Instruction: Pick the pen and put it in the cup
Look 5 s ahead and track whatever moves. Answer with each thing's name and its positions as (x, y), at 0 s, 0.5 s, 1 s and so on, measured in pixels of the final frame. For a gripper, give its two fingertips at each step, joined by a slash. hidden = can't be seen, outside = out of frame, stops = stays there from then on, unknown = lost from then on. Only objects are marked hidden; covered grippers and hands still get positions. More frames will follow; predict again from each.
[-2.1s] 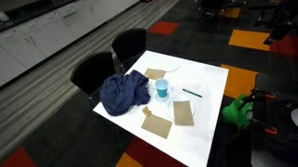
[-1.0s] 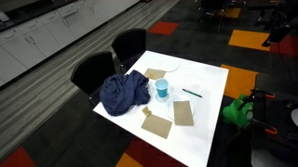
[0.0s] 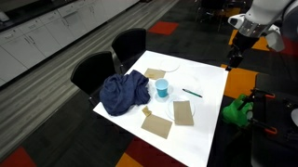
green pen: (192, 93) (192, 93) (192, 93) (192, 93) (192, 93) (192, 93) (192, 93) (193, 92) (192, 90) (189, 88) (183, 80)
gripper: (228, 57)/(228, 69) (217, 72)/(216, 83) (206, 80)/(204, 90) (197, 80)/(194, 89) (195, 82)/(191, 90) (194, 83)/(190, 92) (194, 85)/(190, 93) (193, 88)/(190, 93) (192, 89)/(191, 90) (188, 86)/(187, 88) (181, 79)/(181, 81)

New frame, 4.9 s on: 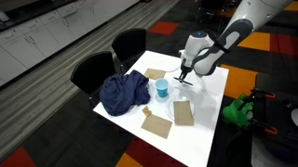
green pen: (183, 81) (182, 74) (185, 64) (187, 57) (184, 59) (181, 61) (176, 63) (171, 64) (166, 65) (162, 66) (159, 67)
gripper: (182, 80)/(181, 81) (180, 73)/(180, 75) (183, 64)/(182, 65) (185, 56)/(185, 58) (185, 57)/(185, 58) (180, 60)/(179, 61) (173, 63)/(172, 65) (168, 64)/(168, 65) (164, 65)/(165, 66) (161, 65)/(162, 66) (158, 66)/(159, 68)

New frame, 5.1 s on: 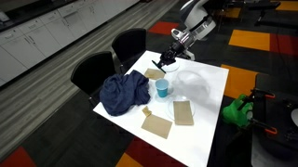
green pen: (159, 67) (157, 69) (158, 71) (159, 75) (160, 79) (160, 81) (160, 84) (160, 86) stops
gripper: (158, 67)/(159, 68) (156, 69)/(157, 70) (157, 71)/(158, 72) (158, 74)/(159, 76) (159, 79)/(160, 80) (160, 81)/(161, 82) (161, 83)/(162, 84) (159, 81)/(164, 86) (157, 77)/(164, 84) (153, 73)/(161, 80) (151, 65)/(161, 72)

